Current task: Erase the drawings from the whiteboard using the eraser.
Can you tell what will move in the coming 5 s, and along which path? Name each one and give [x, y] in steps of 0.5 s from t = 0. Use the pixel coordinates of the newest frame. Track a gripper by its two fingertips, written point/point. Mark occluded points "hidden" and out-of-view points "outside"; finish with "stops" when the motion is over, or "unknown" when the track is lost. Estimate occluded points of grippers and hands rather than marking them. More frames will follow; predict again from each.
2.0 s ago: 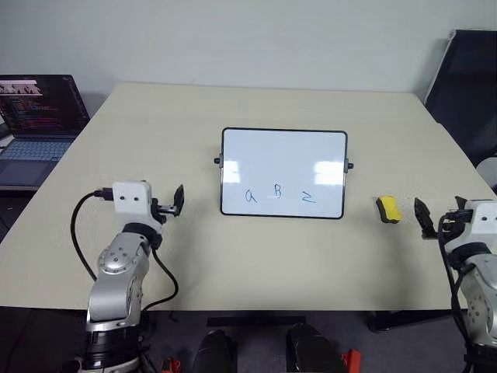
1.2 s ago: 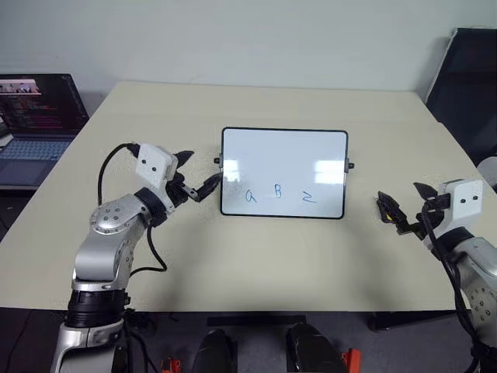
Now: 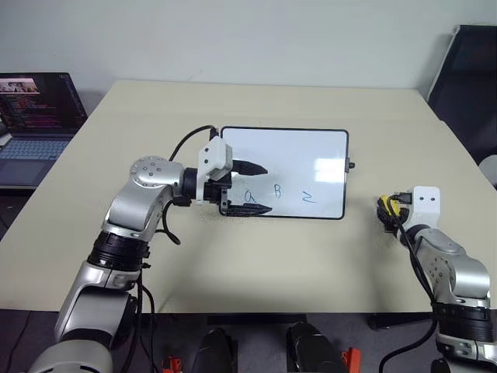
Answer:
yellow and black eraser: [389, 209] [388, 204] [328, 189] [319, 202] [308, 204] [329, 208] [319, 197] [320, 211] [308, 209] [290, 183] [287, 198]
left gripper: [273, 209]/[269, 172] [252, 209]/[241, 178] [248, 214]/[236, 183] [252, 218]/[245, 185] [252, 220]/[246, 186] [249, 221]/[243, 188] [243, 220]/[232, 190] [214, 212]/[189, 197] [217, 224]/[196, 200] [217, 246]/[203, 215] [221, 238]/[209, 206]
right gripper: [378, 203]/[398, 200] [378, 200]/[397, 197] [318, 190]/[335, 183] [312, 205]/[325, 195] [301, 208]/[311, 197] [323, 213]/[333, 201] [309, 199]/[324, 190] [308, 213]/[326, 207] [297, 211]/[314, 202] [281, 186]/[294, 176] [282, 205]/[287, 190]

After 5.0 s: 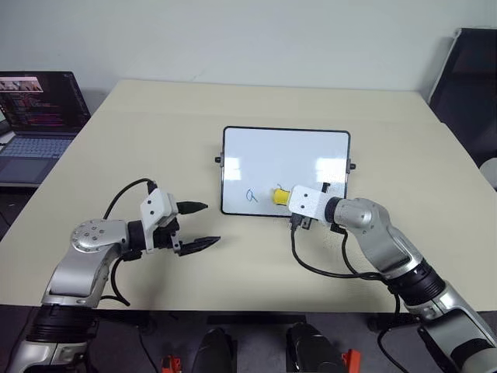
yellow and black eraser: [287, 198] [290, 199] [285, 195] [286, 190] [287, 193] [296, 207] [291, 208] [271, 195] [252, 183] [256, 197] [260, 201]
left gripper: [221, 238]/[209, 206] [223, 238]/[210, 207] [224, 237]/[212, 207] [222, 227]/[205, 200] [216, 222]/[196, 200] [215, 216]/[191, 193] [215, 217]/[192, 192] [214, 226]/[194, 199] [215, 233]/[197, 206] [213, 239]/[195, 211] [214, 238]/[196, 209]
right gripper: [282, 205]/[287, 190] [284, 206]/[289, 191] [279, 201]/[285, 186] [277, 193]/[288, 182] [276, 195]/[292, 186] [283, 210]/[301, 200] [280, 212]/[295, 201] [263, 200]/[274, 187] [247, 190]/[253, 175] [253, 204]/[255, 189] [257, 209]/[258, 194]

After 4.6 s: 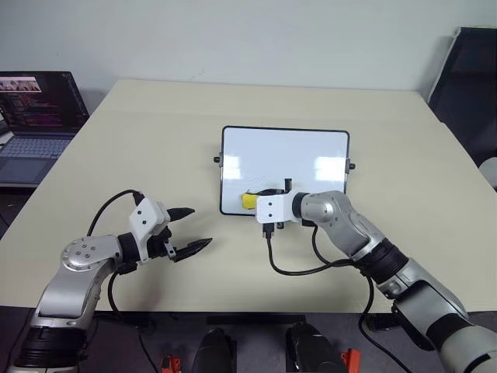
yellow and black eraser: [256, 200] [261, 201] [265, 202] [265, 188] [269, 191] [297, 180] [367, 195] [383, 208] [386, 211] stops
left gripper: [213, 239]/[195, 211] [214, 238]/[196, 209] [215, 236]/[198, 208] [215, 235]/[198, 206] [216, 231]/[198, 204] [234, 222]/[217, 192] [297, 215]/[291, 177] [324, 221]/[325, 184] [305, 211]/[299, 178] [246, 187]/[222, 167] [186, 183]/[148, 179]
right gripper: [253, 208]/[255, 194] [258, 209]/[259, 194] [264, 210]/[264, 194] [262, 195]/[263, 180] [264, 198]/[269, 183] [288, 183]/[302, 174] [357, 196]/[375, 191] [372, 207]/[390, 202] [371, 204]/[396, 201] [366, 196]/[403, 196] [379, 204]/[417, 204]

